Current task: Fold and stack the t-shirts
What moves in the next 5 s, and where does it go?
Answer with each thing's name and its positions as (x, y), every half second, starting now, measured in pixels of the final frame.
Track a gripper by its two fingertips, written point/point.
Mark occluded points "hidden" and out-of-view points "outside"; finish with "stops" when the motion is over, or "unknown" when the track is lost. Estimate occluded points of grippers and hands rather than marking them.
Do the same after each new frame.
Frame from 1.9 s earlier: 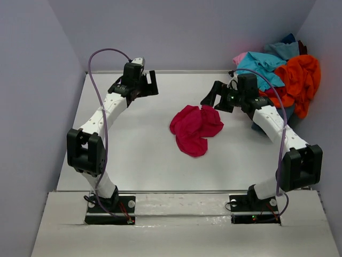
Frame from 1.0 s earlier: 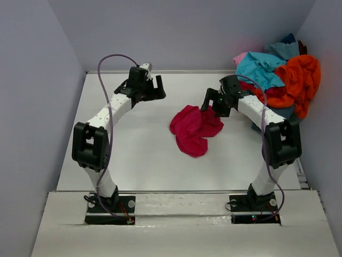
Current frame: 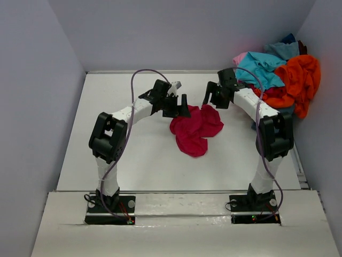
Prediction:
crimson t-shirt: (194, 128) (194, 128) (194, 128) (193, 123) (192, 117) (192, 120) (198, 113) (180, 93) (179, 114) (178, 124) (178, 124)
left gripper: (190, 117)/(174, 117) (188, 115)/(173, 116) (187, 116)/(172, 116) (183, 105)/(168, 106) (175, 87)/(160, 88) (162, 76)/(147, 78) (159, 80)/(144, 82) (161, 86)/(145, 88) (161, 95)/(146, 97) (160, 107)/(146, 110) (157, 103)/(144, 107)
right gripper: (203, 104)/(216, 108) (200, 109)/(212, 114) (204, 110)/(209, 111) (202, 100)/(205, 102) (198, 85)/(202, 89) (201, 80)/(204, 84) (198, 66)/(201, 70) (188, 59)/(190, 63) (194, 89)/(197, 92) (197, 108)/(200, 109) (199, 110)/(202, 112)

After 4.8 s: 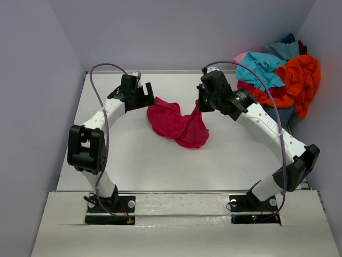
crimson t-shirt: (178, 124) (178, 124) (178, 124) (178, 124) (178, 124) (179, 124) (179, 123) (179, 123) (179, 116) (177, 118) (178, 125)
left gripper: (155, 104)/(142, 108) (159, 102)/(146, 107) (153, 100)/(141, 104) (145, 100)/(133, 106) (149, 110)/(137, 117) (157, 108)/(147, 113) (153, 104)/(146, 108) (149, 101)/(145, 103) (143, 97)/(141, 100) (135, 104)/(132, 107) (129, 109)/(126, 111)
right gripper: (199, 110)/(202, 111) (198, 110)/(201, 112) (198, 111)/(201, 112) (198, 111)/(201, 112) (197, 111)/(200, 113) (197, 111)/(200, 113) (197, 109)/(200, 111) (198, 108)/(201, 109) (208, 102)/(211, 104) (222, 110)/(224, 113) (230, 115)/(232, 119)

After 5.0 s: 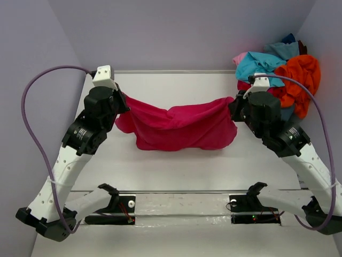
crimson t-shirt: (178, 125) (176, 119) (173, 114) (173, 121) (172, 129) (172, 132) (172, 126) stops
left gripper: (129, 109)/(126, 111) (121, 106)/(118, 108) (113, 102)/(110, 105) (126, 104)/(123, 106) (140, 105)/(137, 107) (148, 104)/(145, 105) (146, 94)/(143, 95) (143, 93)/(137, 95) (148, 100)/(139, 102) (153, 107)/(142, 110) (158, 113)/(145, 116)
right gripper: (230, 115)/(232, 119) (234, 112)/(236, 116) (238, 109)/(240, 112) (223, 107)/(226, 110) (209, 105)/(212, 108) (201, 100)/(204, 101) (201, 90)/(206, 91) (199, 95)/(206, 96) (192, 98)/(198, 99) (184, 101)/(191, 102) (179, 103)/(186, 104)

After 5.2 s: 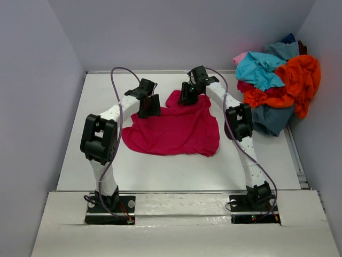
left gripper: (160, 115)/(145, 118) (161, 119)/(148, 123) (161, 125)/(148, 129) (160, 128)/(147, 132) (159, 131)/(146, 135) (161, 134)/(147, 137) (160, 121)/(146, 123) (157, 118)/(142, 121) stops
right gripper: (178, 104)/(185, 105) (177, 103)/(185, 105) (184, 102)/(192, 103) (195, 99)/(204, 101) (201, 97)/(210, 99) (202, 93)/(214, 97) (198, 106)/(208, 109) (202, 118)/(208, 120) (202, 125)/(206, 127) (200, 132)/(203, 133) (203, 146)/(206, 147)

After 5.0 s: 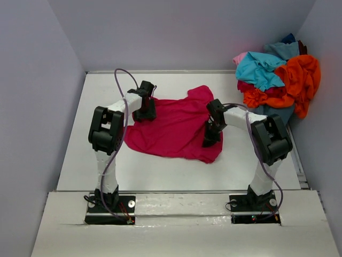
left gripper: (155, 119)/(140, 122) (154, 122)/(138, 125) (154, 121)/(138, 124) (155, 113)/(139, 116) (151, 108)/(136, 112) (148, 104)/(133, 108) (147, 101)/(132, 106) (146, 99)/(131, 104) (146, 99)/(132, 105) (146, 100)/(133, 106) (144, 97)/(133, 102)
right gripper: (203, 146)/(206, 147) (209, 155)/(212, 155) (210, 150)/(214, 151) (207, 131)/(211, 132) (205, 117)/(208, 118) (202, 102)/(206, 103) (202, 102)/(205, 103) (203, 107)/(206, 108) (210, 107)/(213, 107) (215, 107)/(218, 107) (215, 107)/(218, 107)

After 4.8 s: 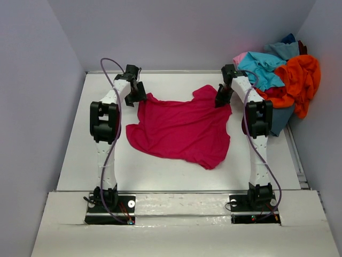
left gripper: (146, 100)/(134, 106) (142, 89)/(133, 94) (142, 95)/(134, 100) (142, 97)/(135, 102) (142, 99)/(137, 102) (142, 100)/(138, 102) (140, 99)/(137, 102) (141, 98)/(139, 100) stops

